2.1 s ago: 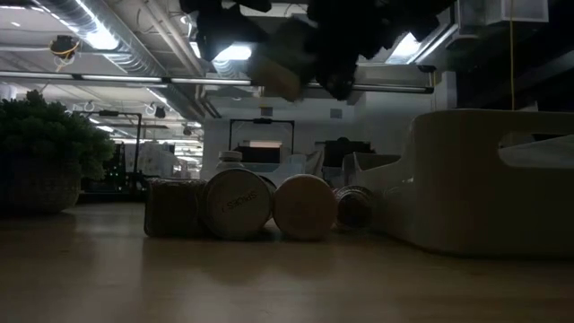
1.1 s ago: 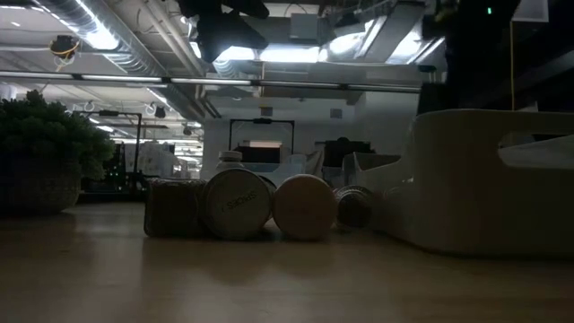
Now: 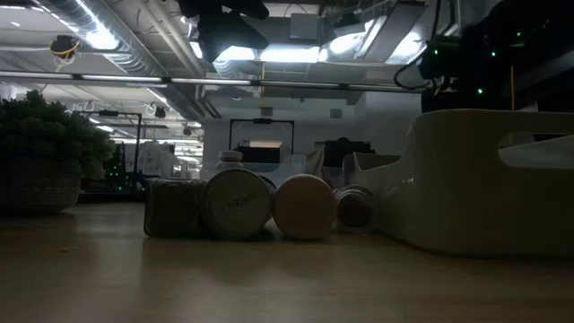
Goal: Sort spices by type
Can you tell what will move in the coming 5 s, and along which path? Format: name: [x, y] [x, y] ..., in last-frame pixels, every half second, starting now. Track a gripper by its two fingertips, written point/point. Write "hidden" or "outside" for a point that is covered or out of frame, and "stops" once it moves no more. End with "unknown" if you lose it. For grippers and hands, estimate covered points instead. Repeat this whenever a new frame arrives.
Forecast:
robot's right gripper: [448, 172]/[450, 172] [451, 185]/[453, 184] [451, 185]/[453, 184] [451, 185]/[454, 184] [449, 176]/[453, 175] [477, 126]/[479, 134] [538, 51]/[524, 83] outside outside outside outside

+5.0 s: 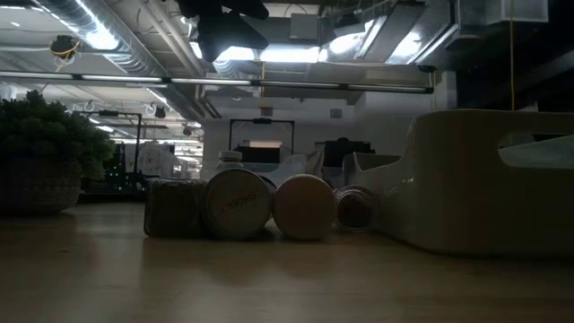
robot's left gripper: [266, 45]/[266, 21] [266, 45]/[266, 21] [266, 45]/[266, 21] [266, 45]/[266, 21] [266, 45]/[266, 21] [262, 51]/[261, 27] [258, 55]/[257, 32] [258, 55]/[257, 32] [240, 54]/[240, 30] [116, 64]/[119, 38] [88, 90]/[91, 69]
robot's right gripper: outside outside outside [565, 41]/[537, 51] [492, 89]/[481, 91] [472, 151]/[465, 150] [482, 180]/[474, 178] [481, 182]/[472, 180] [485, 182]/[471, 179] stops

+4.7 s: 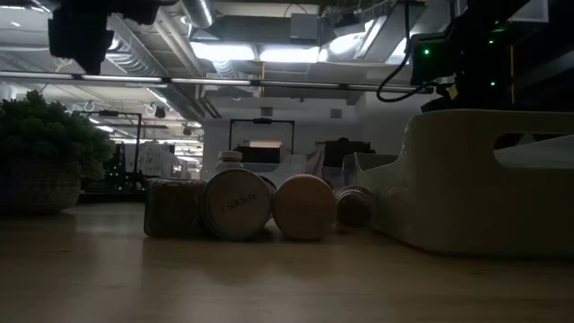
robot's left gripper: [98, 74]/[101, 49] [81, 94]/[83, 75] [61, 98]/[67, 79] outside outside outside outside outside outside outside outside
robot's right gripper: [489, 182]/[475, 179] [489, 182]/[475, 179] [490, 182]/[475, 179] [494, 165]/[480, 164] [489, 143]/[476, 145] [490, 138]/[478, 141] stops

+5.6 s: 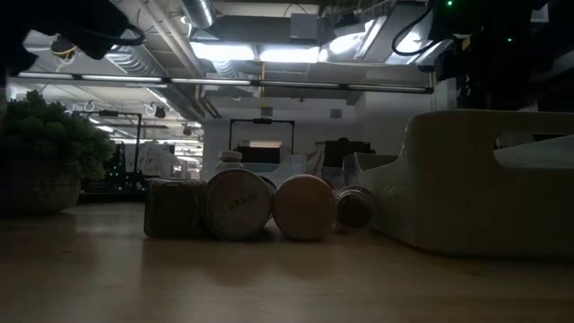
orange spice bottle with black cap: [1, 100] [151, 70] [204, 78] [208, 107] [206, 151] [207, 168] [209, 171] stops
robot's left gripper: outside [140, 68]/[160, 39] [224, 64]/[236, 41] [205, 97]/[216, 86] [207, 135]/[217, 129] [206, 150]/[217, 146] [208, 150]/[217, 145] [208, 151]/[216, 145] [209, 141]/[217, 134] [196, 100]/[213, 85] [158, 91]/[194, 78]

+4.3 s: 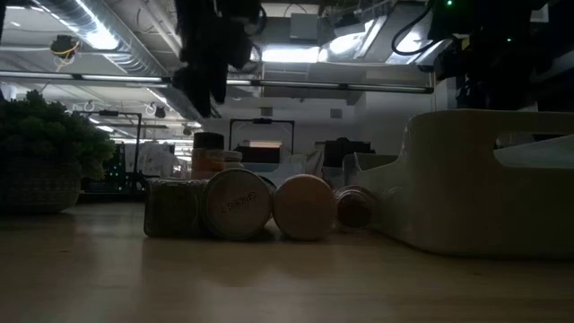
square glass jar of green herbs: [178, 208] [178, 208] [178, 208] [178, 208] [178, 208] [173, 207] [167, 206] [158, 198] [165, 121] [235, 101] [301, 82]
robot's left gripper: [207, 115]/[219, 104] [168, 83]/[199, 66] [179, 134]/[223, 123] [161, 165]/[214, 156] [159, 181]/[214, 173] [149, 198]/[204, 195] [127, 215]/[170, 219] [125, 207]/[150, 212] [134, 137]/[151, 134] [205, 123]/[220, 112] [276, 110]/[290, 96]
robot's right gripper: [490, 138]/[478, 141] [488, 138]/[479, 141] [483, 137]/[475, 141] [478, 136]/[470, 140] [478, 136]/[469, 140] [478, 136]/[469, 140] [478, 136]/[469, 140] [477, 136]/[469, 139] [434, 107]/[425, 119] [377, 60]/[367, 79] [358, 63]/[342, 84]

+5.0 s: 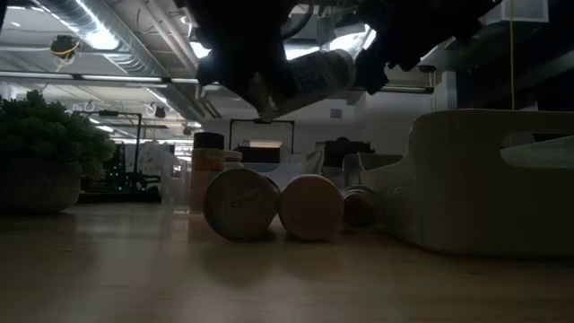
square glass jar of green herbs: [301, 82] [308, 79] [314, 76] [325, 68] [328, 62] [327, 61] [331, 59] [329, 60] [329, 61] [317, 78] [298, 107]
robot's left gripper: [276, 110]/[290, 96] [284, 107]/[297, 94] [287, 103]/[299, 89] [298, 96]/[312, 79] [305, 91]/[319, 73] [305, 90]/[319, 72] [309, 87]/[320, 69] [308, 89]/[320, 70] [306, 91]/[320, 69] [262, 104]/[267, 86] [224, 68]/[225, 58]
robot's right gripper: [358, 63]/[342, 84] [360, 53]/[340, 77] [378, 50]/[353, 80] [374, 48]/[352, 80] [366, 39]/[345, 71] [363, 40]/[344, 68] [356, 23]/[333, 59] [359, 28]/[338, 65] [356, 34]/[340, 64] [342, 58]/[333, 81] [309, 77]/[312, 90]

